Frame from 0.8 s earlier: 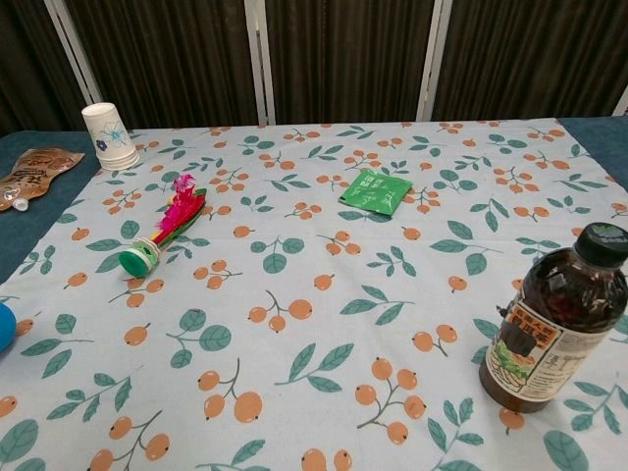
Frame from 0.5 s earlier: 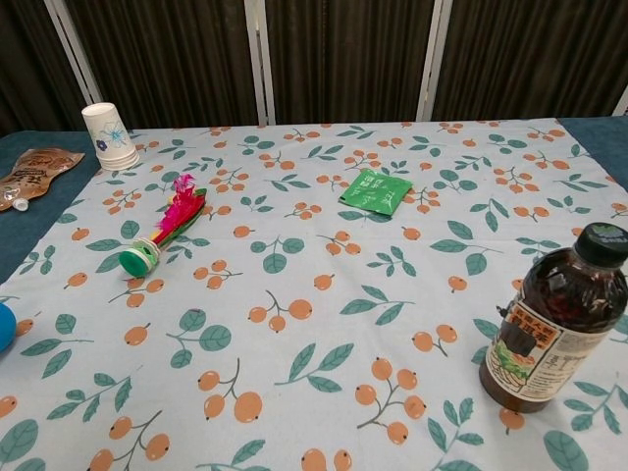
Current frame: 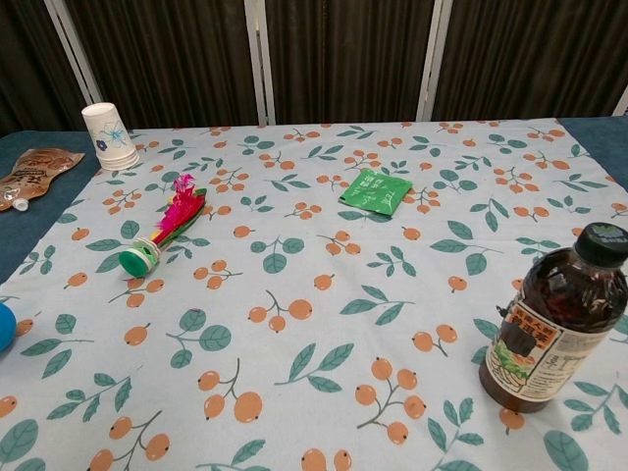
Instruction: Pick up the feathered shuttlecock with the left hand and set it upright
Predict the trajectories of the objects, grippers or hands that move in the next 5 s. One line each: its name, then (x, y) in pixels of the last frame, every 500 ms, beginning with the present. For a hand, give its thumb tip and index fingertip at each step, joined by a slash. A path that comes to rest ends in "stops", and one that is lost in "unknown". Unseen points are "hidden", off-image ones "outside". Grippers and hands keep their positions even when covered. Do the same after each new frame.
colorful feathered shuttlecock: (166, 226) (166, 226) (166, 226) (166, 226) (166, 226) (166, 226) (166, 226) (165, 228) (175, 227) (188, 220) (204, 193)
five-fingered robot hand: outside outside outside (69, 168)/(98, 128) (138, 183)/(165, 149) (172, 197)/(194, 170) (178, 200)/(195, 177) (177, 208)/(195, 187) (182, 204)/(196, 188) (189, 193)/(199, 182) (204, 164)/(216, 152)

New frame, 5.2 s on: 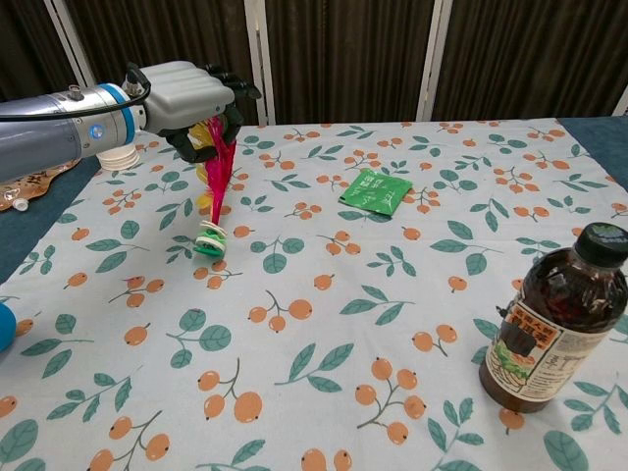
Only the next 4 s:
colorful feathered shuttlecock: (213, 182) (241, 157) (227, 172) (214, 209) (211, 224) (210, 237) (174, 266) (189, 256) (188, 257)
five-fingered robot hand: (215, 152)/(227, 141) (229, 135)/(243, 126) (215, 147)/(234, 138) (206, 178)/(223, 171) (201, 198)/(222, 189) (202, 204)/(244, 181) (179, 175)/(218, 130) (88, 112)/(20, 69) outside

